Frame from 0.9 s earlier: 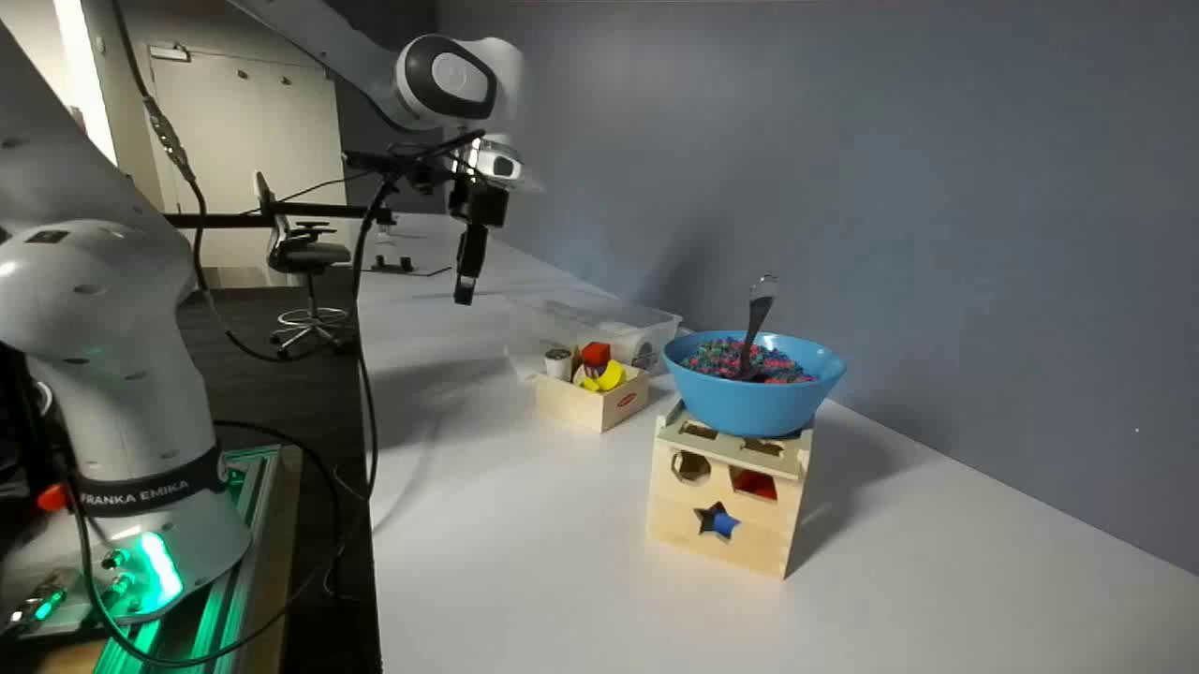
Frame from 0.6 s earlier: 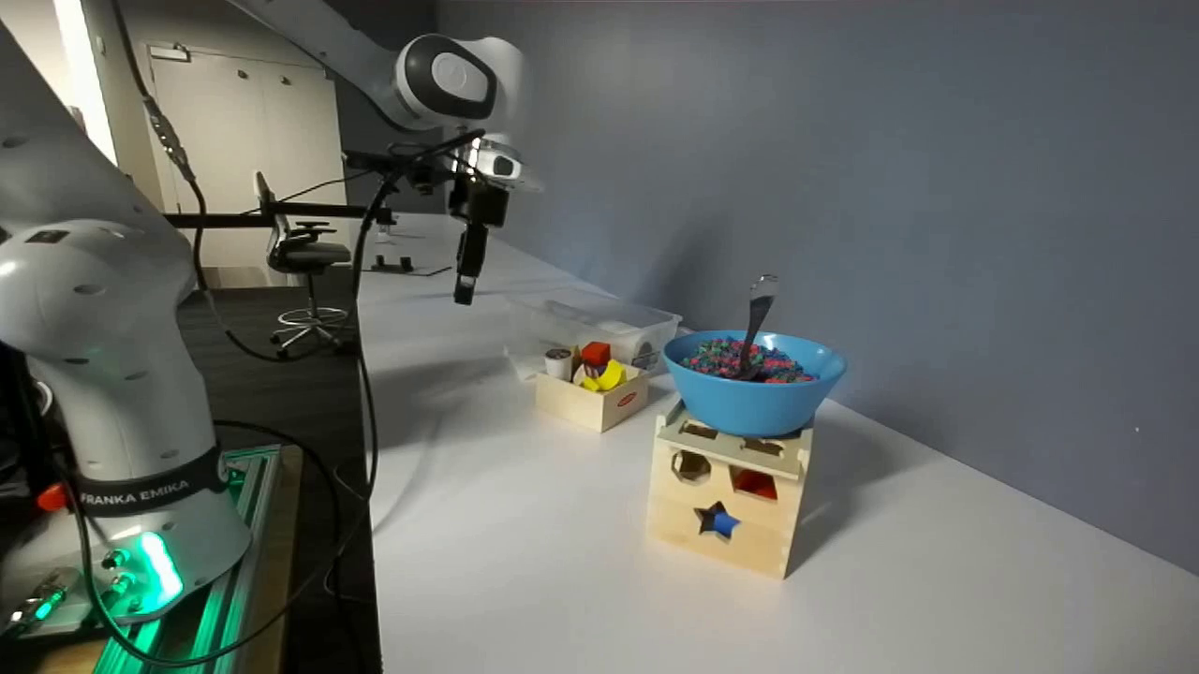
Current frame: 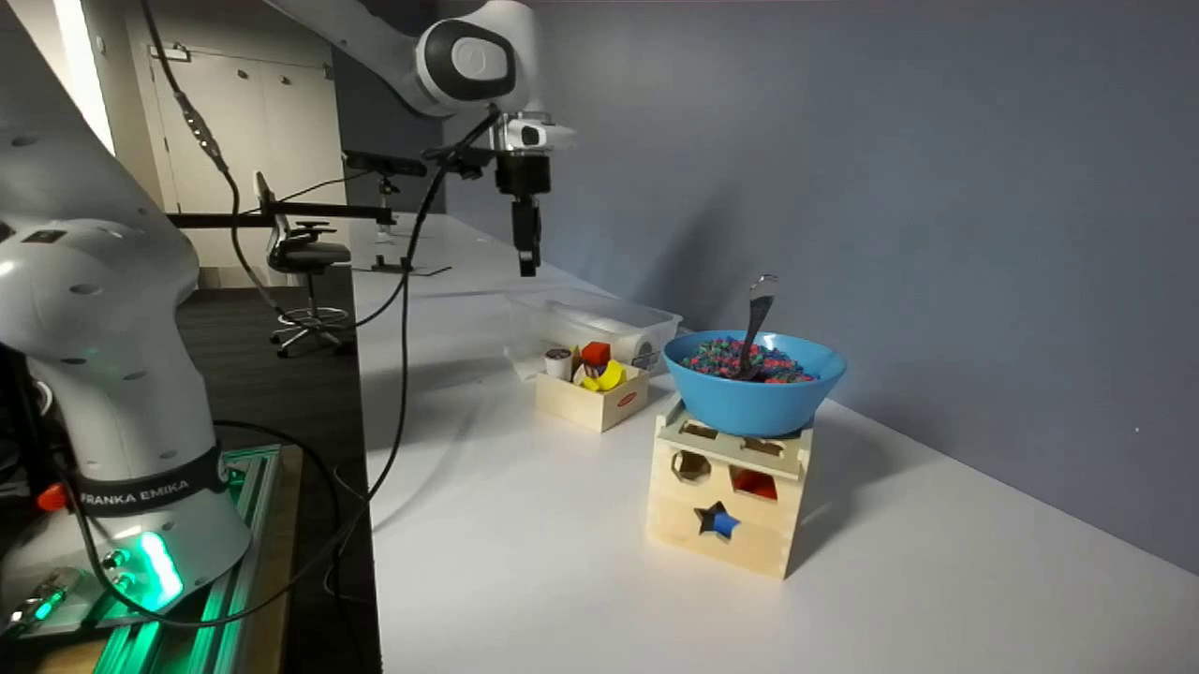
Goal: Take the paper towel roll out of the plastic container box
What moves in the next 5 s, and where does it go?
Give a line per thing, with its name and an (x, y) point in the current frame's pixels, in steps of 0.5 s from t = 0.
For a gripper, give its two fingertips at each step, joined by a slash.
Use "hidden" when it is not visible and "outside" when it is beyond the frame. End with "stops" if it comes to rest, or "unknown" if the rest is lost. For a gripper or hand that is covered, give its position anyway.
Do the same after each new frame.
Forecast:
gripper: (531, 276)/(536, 267) (581, 267)/(592, 252) (587, 271)/(605, 254) (606, 298)/(635, 279) (617, 306)/(647, 289) (613, 317)/(645, 300) (615, 320)/(648, 305) (623, 328)/(653, 313) (628, 343)/(657, 329) (617, 356)/(644, 343) (624, 354)/(640, 347)

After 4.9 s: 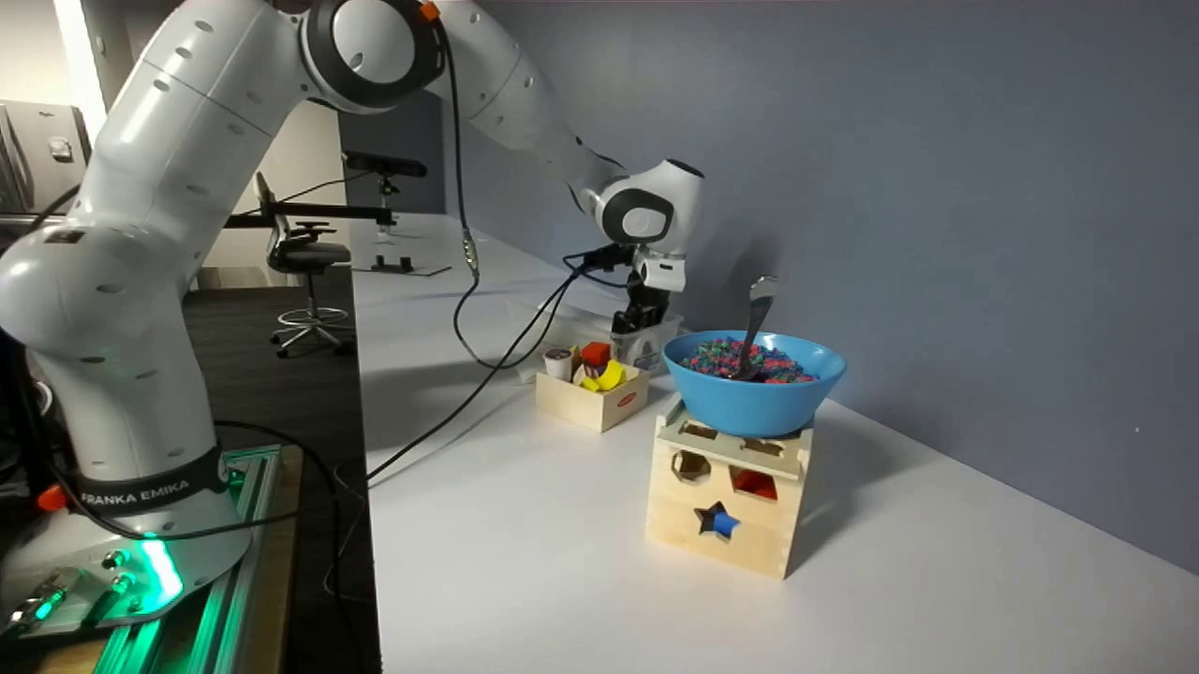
white paper towel roll: (590, 333) (598, 281) (606, 230) (649, 149) (744, 165) (759, 263) (740, 319) (731, 335) (728, 341) stops
gripper: (620, 358)/(639, 349) (627, 321)/(635, 316) (640, 221)/(644, 217) (673, 94)/(675, 93) (765, 80)/(767, 81) (780, 187)/(789, 185) (745, 257)/(753, 252) (737, 265)/(747, 262) (735, 278)/(749, 275) (720, 255)/(748, 247) (683, 227)/(714, 212)

